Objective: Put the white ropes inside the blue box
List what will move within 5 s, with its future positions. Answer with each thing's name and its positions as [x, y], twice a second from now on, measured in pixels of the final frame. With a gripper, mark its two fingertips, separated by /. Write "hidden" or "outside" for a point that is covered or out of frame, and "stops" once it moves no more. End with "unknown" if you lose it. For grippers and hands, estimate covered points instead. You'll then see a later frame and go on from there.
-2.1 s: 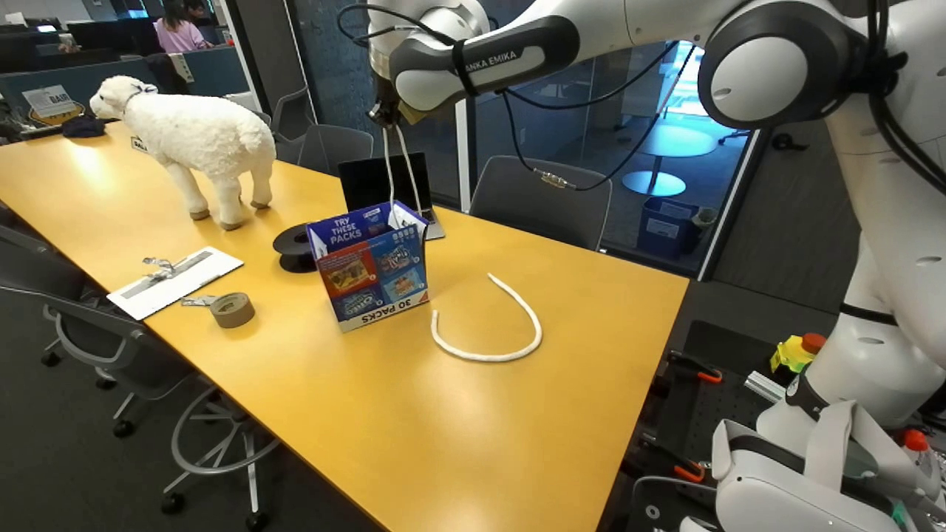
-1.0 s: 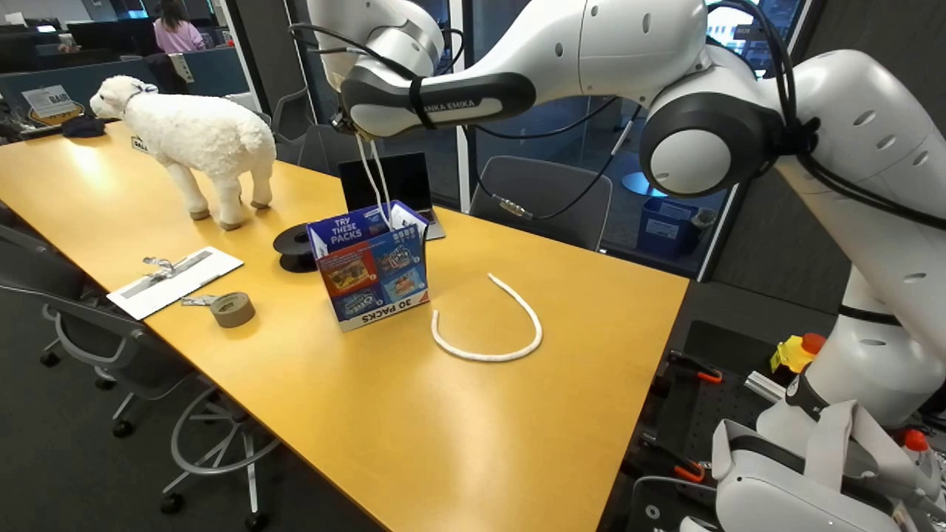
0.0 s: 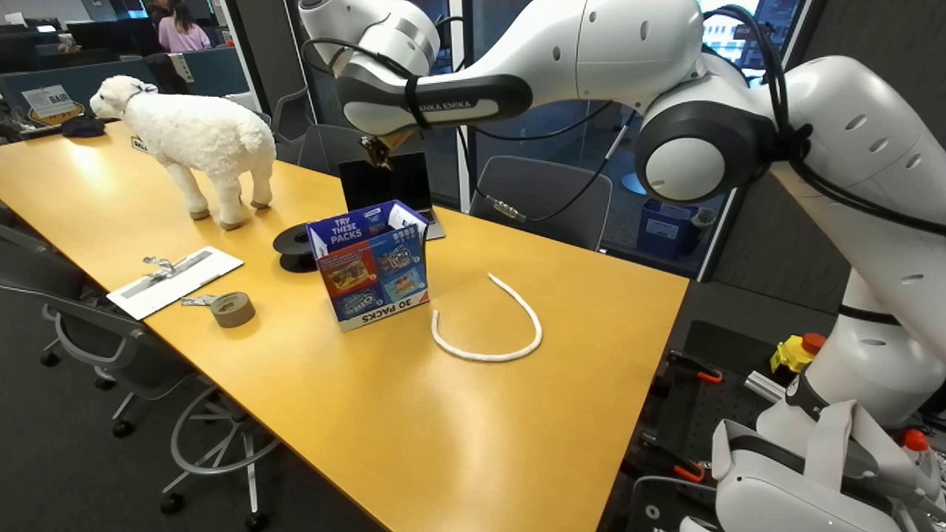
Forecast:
gripper: [420, 136]/[393, 165] [457, 127]/[425, 153] [497, 154]/[458, 173] [521, 208]/[480, 217] [547, 274]/[510, 276] [574, 320]/[536, 316] [555, 343]/[516, 335] [545, 354]/[508, 346] [539, 352]/[504, 342] stops

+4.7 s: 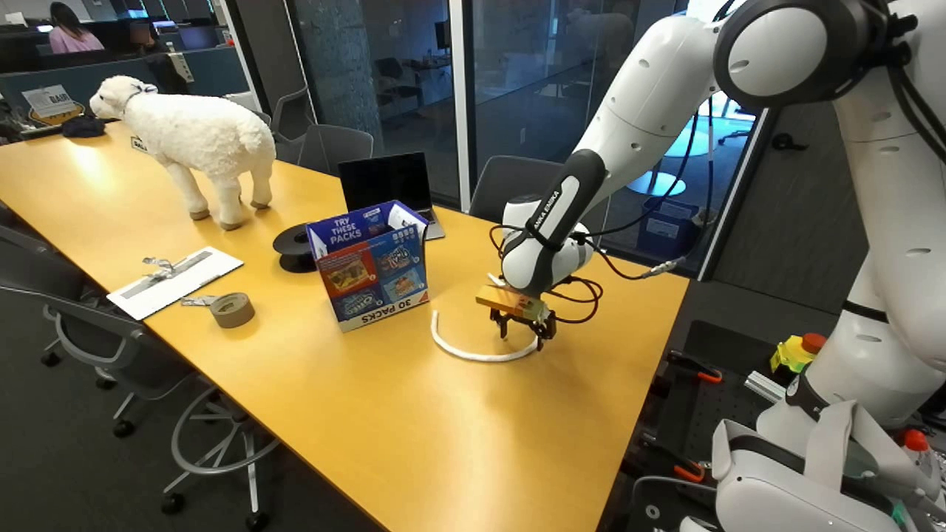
thick white rope: [492, 325] [492, 325] [492, 325] [492, 325] [478, 320] [452, 311] [425, 297] [400, 248] [375, 200] [356, 167] [346, 156]
gripper: [540, 348]/[506, 337] [540, 347]/[506, 336] [544, 348]/[509, 337] [543, 351]/[514, 343] [531, 349]/[522, 346] [521, 343]/[517, 342] [461, 292]/[458, 290] [410, 213]/[406, 210] [376, 142]/[372, 139] [349, 99]/[344, 96] [345, 98]/[340, 95]

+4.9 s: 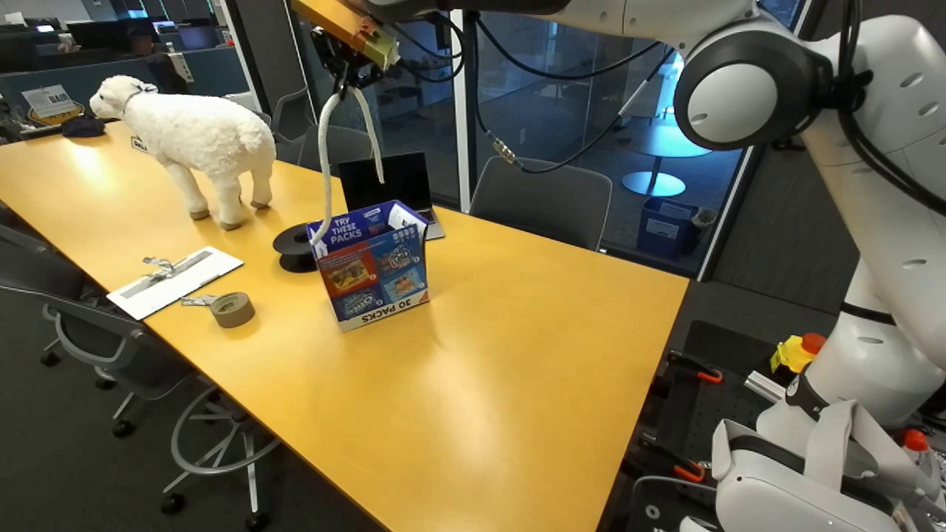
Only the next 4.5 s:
thick white rope: [344, 154] [357, 173] [358, 183] [373, 239] hidden hidden hidden hidden hidden hidden
gripper: [344, 96]/[339, 93] [349, 121]/[344, 118] [348, 137]/[343, 135] [355, 158]/[338, 153] [375, 170]/[334, 160] [408, 157]/[362, 159] [462, 132]/[422, 141] [528, 127]/[501, 138] [592, 120]/[577, 130] [642, 140]/[642, 146]

